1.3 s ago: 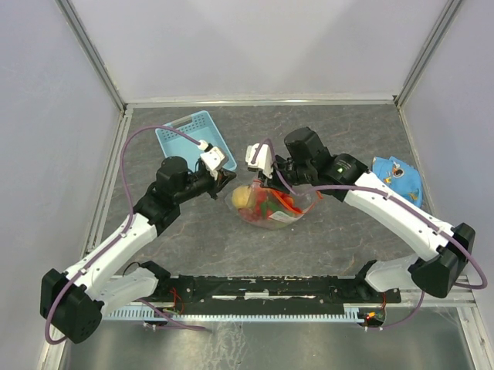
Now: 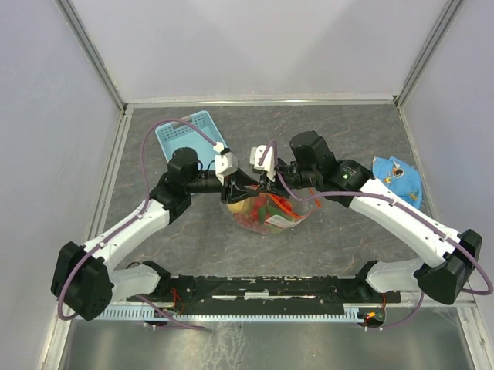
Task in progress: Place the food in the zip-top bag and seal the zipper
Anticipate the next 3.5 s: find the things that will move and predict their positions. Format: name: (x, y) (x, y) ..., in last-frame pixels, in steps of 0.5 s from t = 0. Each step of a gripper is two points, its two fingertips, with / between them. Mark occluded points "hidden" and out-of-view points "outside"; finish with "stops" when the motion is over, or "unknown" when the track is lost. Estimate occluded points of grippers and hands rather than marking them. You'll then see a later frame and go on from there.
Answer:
clear zip-top bag of food: (268, 209) (270, 207) (273, 204) (278, 203) (273, 197) (287, 197) (290, 193) (296, 197)
robot's left gripper: (258, 185)/(259, 193) (259, 187)/(259, 187) (250, 177)/(250, 177) (244, 170)/(244, 170) (234, 165)/(234, 165) (239, 147)/(239, 147) (221, 140)/(232, 143) (156, 162)/(179, 163)
robot's right gripper: (257, 188)/(257, 187) (260, 186)/(260, 186) (271, 186)/(271, 186) (287, 189)/(288, 188) (311, 197)/(311, 197) (325, 185)/(325, 184) (326, 182)/(337, 174) (352, 192)/(383, 185)

